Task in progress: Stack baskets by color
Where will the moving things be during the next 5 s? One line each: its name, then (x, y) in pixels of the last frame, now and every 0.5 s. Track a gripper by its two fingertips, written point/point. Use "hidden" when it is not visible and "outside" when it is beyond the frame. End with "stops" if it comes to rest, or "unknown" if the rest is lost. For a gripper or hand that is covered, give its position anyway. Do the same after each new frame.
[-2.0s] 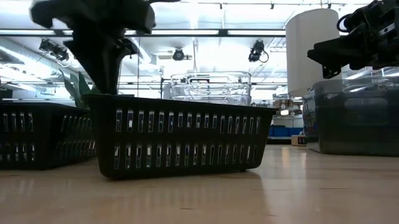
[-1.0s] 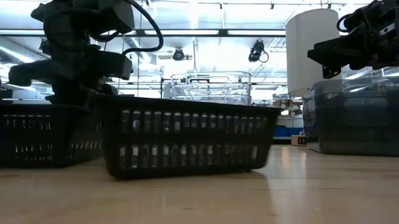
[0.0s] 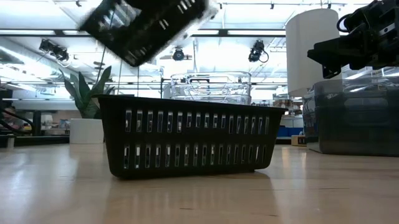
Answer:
black slotted basket: (190, 137) (179, 127) (170, 124) (157, 134) (152, 135) stops
black slotted basket: (152, 15) (153, 45) (155, 68) (154, 78) (151, 117) (151, 127) stops
robot's left gripper: (183, 24)/(183, 24) (197, 57)/(196, 57) (199, 60)/(199, 60) (201, 78)/(200, 78) (203, 92)/(196, 93) (200, 66)/(188, 63) (74, 68)/(61, 62) outside outside outside outside

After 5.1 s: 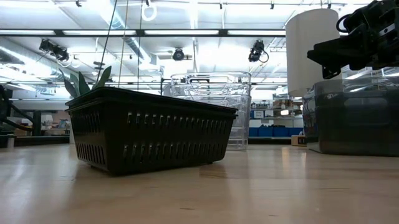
black slotted basket: (152, 135) (152, 135) (152, 135) (152, 135) (152, 135) (139, 134) (131, 135) stops
black slotted basket: (151, 128) (151, 128) (151, 128) (151, 128) (151, 128) (138, 126) (130, 125) stops
black slotted basket: hidden hidden hidden (145, 16) (145, 55) (136, 92) (130, 113) stops
robot's left gripper: outside outside (37, 33)/(36, 33) (148, 33)/(149, 32) (153, 75)/(153, 74) (146, 98)/(146, 98) (147, 110)/(152, 108) (162, 72)/(163, 70) (182, 19)/(182, 19) (128, 16)/(128, 15) (102, 26)/(101, 26)

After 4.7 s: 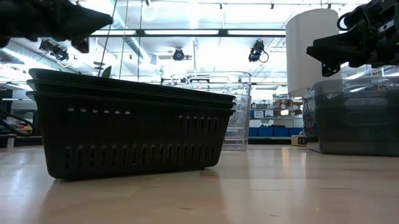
robot's left gripper: (112, 18)/(112, 18) (96, 29)/(96, 29) (86, 28)/(86, 28) (77, 34)/(77, 34) (80, 35)/(78, 34) (80, 30)/(79, 30) stops

